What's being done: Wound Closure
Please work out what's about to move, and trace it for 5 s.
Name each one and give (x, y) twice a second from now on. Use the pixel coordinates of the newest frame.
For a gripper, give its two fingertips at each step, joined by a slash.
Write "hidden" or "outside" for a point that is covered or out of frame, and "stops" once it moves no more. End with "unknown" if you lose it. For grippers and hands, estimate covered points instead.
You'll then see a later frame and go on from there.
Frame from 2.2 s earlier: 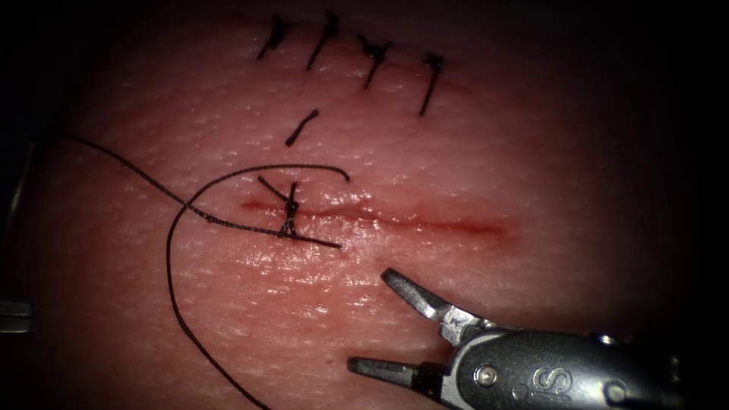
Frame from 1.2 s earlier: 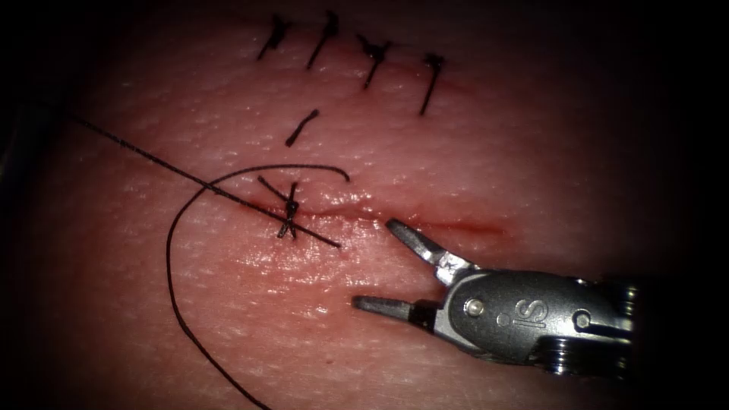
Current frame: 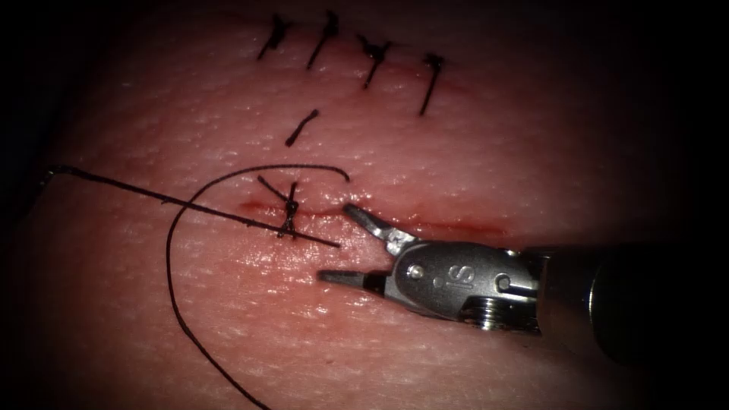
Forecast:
black suture thread: (214, 237) (216, 245) (224, 258) (248, 250) (276, 237) (271, 245) (231, 271) (251, 233) (252, 233) (246, 230) (230, 227)
curved suture needle: (27, 202) (38, 244) (59, 297) (60, 294) (56, 276) (43, 211) (25, 157) (50, 215) (52, 218) (35, 191) (14, 158)
right gripper: (346, 208)/(319, 276) (328, 219)/(313, 256) (332, 238)/(326, 253) (328, 246)/(324, 257) (321, 252)/(318, 263) (318, 287)/(313, 300) outside outside outside outside outside

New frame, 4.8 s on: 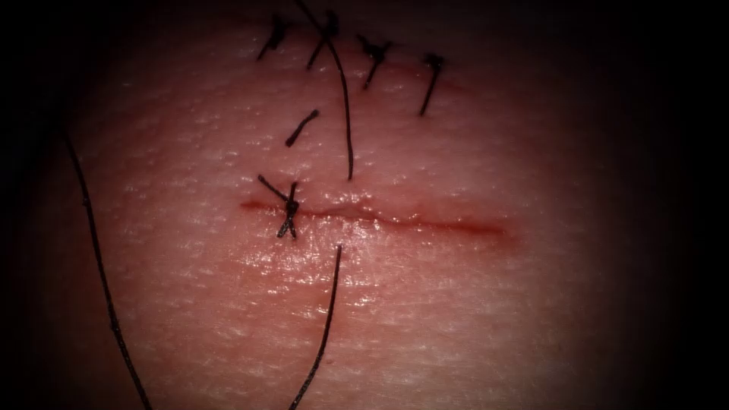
black suture thread: (231, 228) (227, 227) (232, 226) (233, 225) (236, 225) (241, 223) (244, 222) (242, 223) (245, 223) (257, 228) (252, 230)
curved suture needle: (16, 159) (12, 157) (16, 152) (17, 151) (16, 144) (16, 139) (16, 137) (21, 148) (32, 169) (63, 186) (63, 196)
right gripper: outside (501, 315)/(473, 396) (447, 263)/(424, 340) (393, 230)/(377, 305) (355, 214)/(342, 286) (339, 221)/(332, 260) (333, 232)/(330, 245) (332, 244)/(330, 255) (328, 257)/(326, 268) (317, 310)/(313, 320) (298, 383)/(296, 394)

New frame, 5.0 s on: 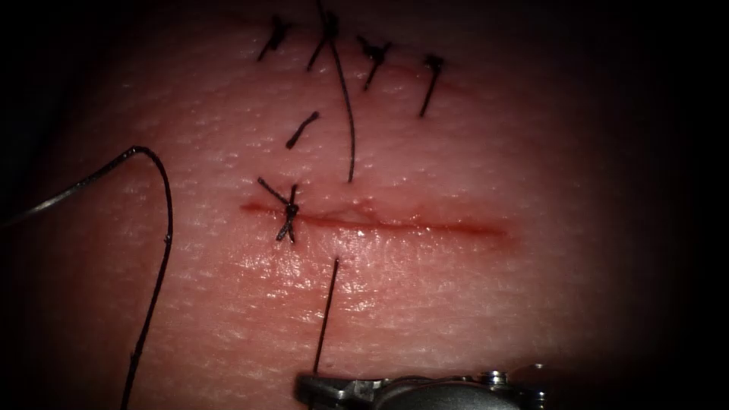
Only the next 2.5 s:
black suture thread: (252, 230) (237, 249) (222, 268) (216, 275) stops

